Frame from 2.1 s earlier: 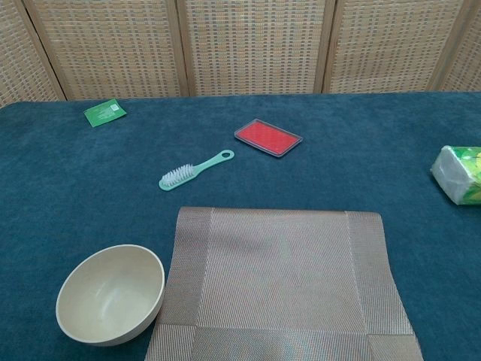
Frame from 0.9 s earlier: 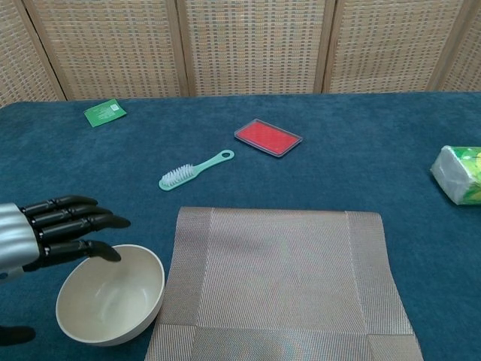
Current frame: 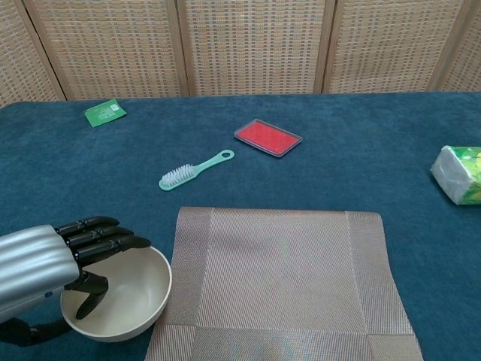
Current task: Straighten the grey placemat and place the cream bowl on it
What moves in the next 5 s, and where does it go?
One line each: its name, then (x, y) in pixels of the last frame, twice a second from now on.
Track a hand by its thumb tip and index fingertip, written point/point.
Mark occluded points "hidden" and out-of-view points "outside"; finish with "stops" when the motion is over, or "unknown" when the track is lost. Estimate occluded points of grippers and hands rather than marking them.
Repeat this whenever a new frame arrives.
cream bowl: (116, 292) (110, 203) (92, 113) (93, 127) (100, 142) stops
left robot hand: (72, 323)/(80, 317) (76, 235)/(80, 229) (76, 137)/(78, 123) (74, 145)/(83, 107) (79, 169)/(102, 106) (97, 249)/(140, 210) (107, 341)/(155, 309) (130, 359)/(176, 330) (152, 359)/(197, 339) (153, 359)/(198, 347) (167, 359)/(202, 346)

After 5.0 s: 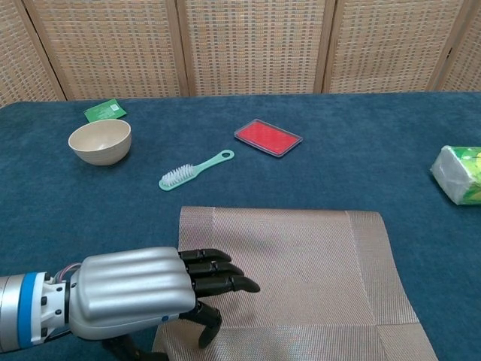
grey woven placemat: (288, 288) (287, 288) (289, 287) (290, 236) (268, 225) (262, 236) stops
left robot hand: (167, 359)/(202, 346) (182, 346)/(202, 341) (222, 294)/(232, 293) (232, 133)/(238, 120) (188, 108)/(195, 79) (156, 105)/(167, 39) (121, 83)/(132, 0) outside outside outside outside
right robot hand: outside outside outside outside outside outside outside (452, 308)/(349, 235) (410, 320)/(312, 258) (391, 326)/(299, 275) (389, 328)/(303, 286)

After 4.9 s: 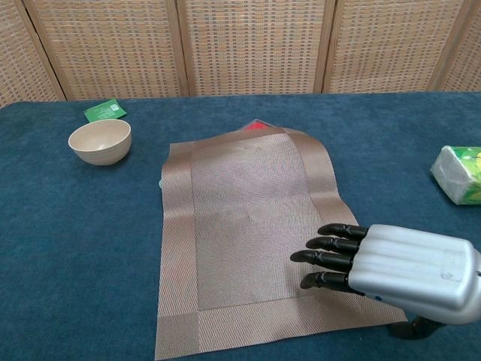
grey woven placemat: (262, 238) (260, 237) (257, 234) (255, 232) (254, 232) (273, 220) (293, 194) (320, 178) (325, 187) stops
mint green brush: (195, 170) hidden hidden hidden (195, 170) hidden (204, 174) stops
left robot hand: outside outside outside outside outside outside outside outside outside (19, 153)/(30, 64) (108, 171)/(142, 114)
right robot hand: (389, 328)/(302, 285) (380, 322)/(301, 282) (364, 309)/(296, 272) (359, 300)/(328, 285) (357, 292)/(349, 289) (386, 223)/(381, 222) (395, 146)/(387, 143) (405, 97)/(384, 93) (448, 59)/(390, 51) (479, 49)/(440, 12) outside

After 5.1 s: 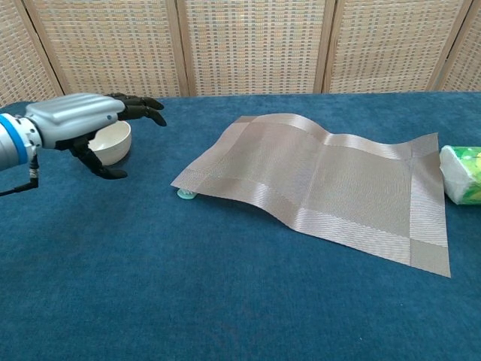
grey woven placemat: (325, 187) (325, 187) (325, 187) (325, 187) (325, 187) (325, 187) (326, 186) (330, 187) (306, 202) (267, 215) (237, 228)
left robot hand: (125, 174)/(165, 124) (161, 190)/(190, 156) (177, 188)/(203, 156) (177, 189)/(202, 159) (182, 183)/(206, 160) (184, 178)/(202, 163) (189, 173)/(193, 170) (195, 170)/(199, 168) (160, 173)/(166, 171) (112, 174)/(120, 172) (73, 209)/(83, 207)

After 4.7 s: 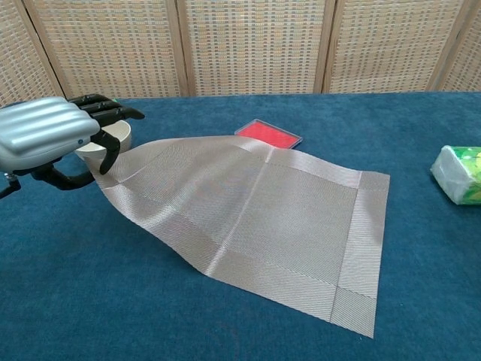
cream bowl: (100, 142) (100, 142) (100, 142) (100, 142) (100, 142) (100, 142) (100, 142) (105, 131) (125, 121) (181, 149) (194, 199)
grey woven placemat: (251, 219) (228, 233) (213, 245) (201, 252) (195, 255) stops
mint green brush: hidden (204, 173) (200, 176) (195, 179) stops
left robot hand: (95, 175)/(102, 172) (59, 232)/(69, 230) (35, 277)/(46, 275) (11, 302)/(61, 273) (2, 245)/(75, 162) (38, 175)/(81, 102) (78, 169)/(101, 131) (90, 154)/(101, 135) (106, 138)/(108, 130) (147, 166)/(151, 160) (156, 216)/(160, 211)

